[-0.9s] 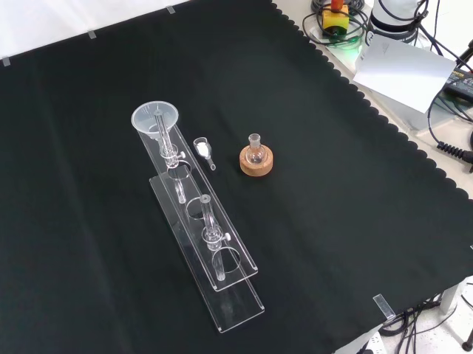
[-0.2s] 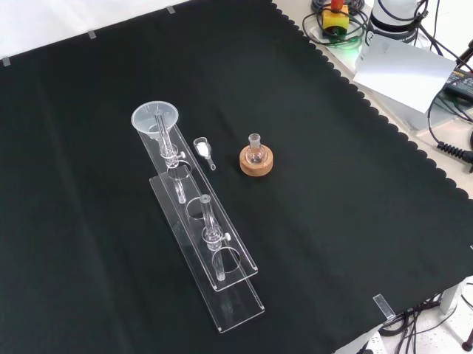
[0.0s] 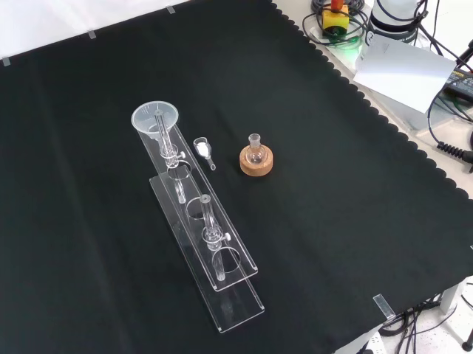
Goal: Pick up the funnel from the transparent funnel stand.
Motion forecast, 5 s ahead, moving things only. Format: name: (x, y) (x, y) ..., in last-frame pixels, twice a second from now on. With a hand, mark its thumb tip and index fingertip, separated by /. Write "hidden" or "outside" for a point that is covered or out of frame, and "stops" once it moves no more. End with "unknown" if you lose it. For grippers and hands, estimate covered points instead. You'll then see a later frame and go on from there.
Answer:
white robot hand: outside outside outside (166, 37)/(114, 31) (172, 72)/(117, 68) (181, 91)/(119, 87) (187, 102)/(121, 99) (192, 108)/(123, 106) (194, 113)/(123, 113) (196, 118)/(122, 120) (198, 122)/(122, 127)

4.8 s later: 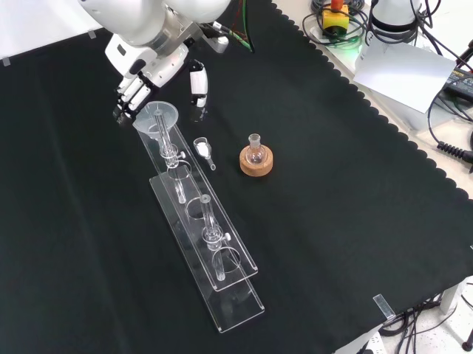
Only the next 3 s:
white robot hand: (197, 121)/(122, 125) (200, 123)/(122, 132) (201, 123)/(122, 135) (199, 123)/(122, 136) (197, 123)/(123, 136) (194, 119)/(123, 133) (191, 115)/(123, 129)

